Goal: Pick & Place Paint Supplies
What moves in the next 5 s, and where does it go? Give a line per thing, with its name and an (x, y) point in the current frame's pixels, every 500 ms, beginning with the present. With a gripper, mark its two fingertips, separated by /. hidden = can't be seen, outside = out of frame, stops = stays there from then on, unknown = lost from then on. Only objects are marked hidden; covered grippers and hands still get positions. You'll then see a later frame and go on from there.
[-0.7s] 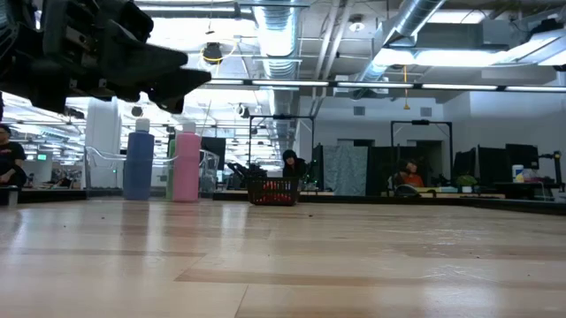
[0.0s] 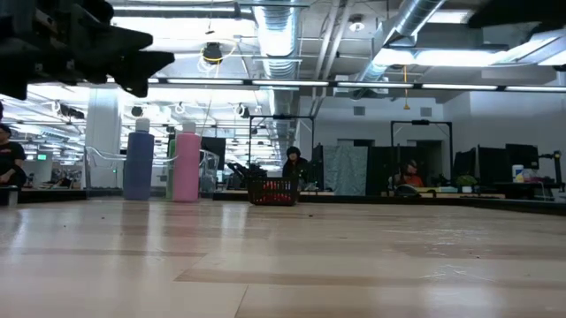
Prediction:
robot's left gripper: (174, 57)/(156, 42) (163, 62)/(148, 49) (168, 80)/(157, 69) (173, 67)/(165, 52) (156, 60)/(147, 44) (154, 85)/(146, 77) (150, 99)/(139, 92) (152, 76)/(140, 67) (152, 62)/(139, 52) stops
robot's right gripper: outside/(473, 22) outside outside (511, 16)/(489, 27) (519, 25)/(497, 36) (518, 39)/(497, 48) (488, 53)/(473, 60) stops

